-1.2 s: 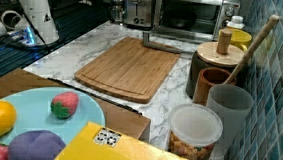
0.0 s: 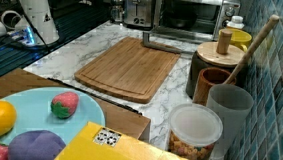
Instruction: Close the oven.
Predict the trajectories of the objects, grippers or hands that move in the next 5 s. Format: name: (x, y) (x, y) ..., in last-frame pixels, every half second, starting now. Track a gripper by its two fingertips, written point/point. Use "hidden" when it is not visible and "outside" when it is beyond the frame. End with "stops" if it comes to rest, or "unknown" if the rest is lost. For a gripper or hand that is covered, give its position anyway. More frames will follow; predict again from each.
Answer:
glass toaster oven door: (178, 44) (178, 44) (178, 44) (178, 44) (178, 44) (178, 44) (178, 44) (178, 43) (178, 42) (178, 39) (181, 32)
black robot gripper: outside outside (168, 38)/(172, 39) (166, 41)/(171, 42) (165, 44)/(170, 45) (164, 47)/(169, 48) (167, 45)/(171, 46) (165, 45)/(170, 45) (165, 43)/(169, 44) (165, 41)/(169, 41) outside

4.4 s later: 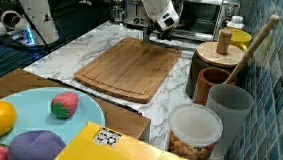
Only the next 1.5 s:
glass toaster oven door: (178, 41) (181, 34) (183, 27) (186, 20)

